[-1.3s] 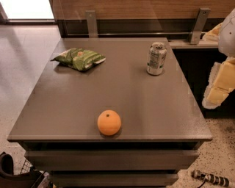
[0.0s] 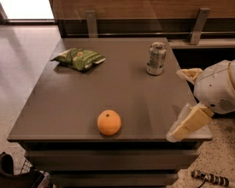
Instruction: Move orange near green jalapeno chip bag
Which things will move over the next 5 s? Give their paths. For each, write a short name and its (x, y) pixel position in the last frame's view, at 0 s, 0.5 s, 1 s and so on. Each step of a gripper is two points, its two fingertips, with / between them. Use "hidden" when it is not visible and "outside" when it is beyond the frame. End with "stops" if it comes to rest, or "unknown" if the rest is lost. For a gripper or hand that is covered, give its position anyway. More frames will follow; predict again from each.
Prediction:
orange: (109, 123) (109, 123) (109, 123) (109, 123) (109, 123) (109, 121) (108, 122) (110, 112) (113, 88) (114, 71) (111, 68)
robot gripper: (170, 138)/(178, 73) (139, 143)/(150, 83) (122, 150)/(134, 92) (112, 152)/(124, 99) (105, 142)/(115, 104) (104, 133)/(110, 110) (103, 134)/(109, 111) (104, 124)/(111, 101) (108, 100)/(115, 79) (108, 79)/(116, 63) (105, 74)/(114, 63)

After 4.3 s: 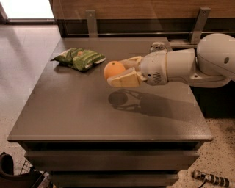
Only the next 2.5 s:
orange: (115, 72) (112, 69) (110, 68) (109, 68) (109, 68) (108, 65)
robot gripper: (109, 81)/(117, 63) (106, 76)/(115, 63) (104, 74)/(114, 64) (103, 75)/(113, 64) (103, 75)/(113, 64) (99, 82)/(122, 61)

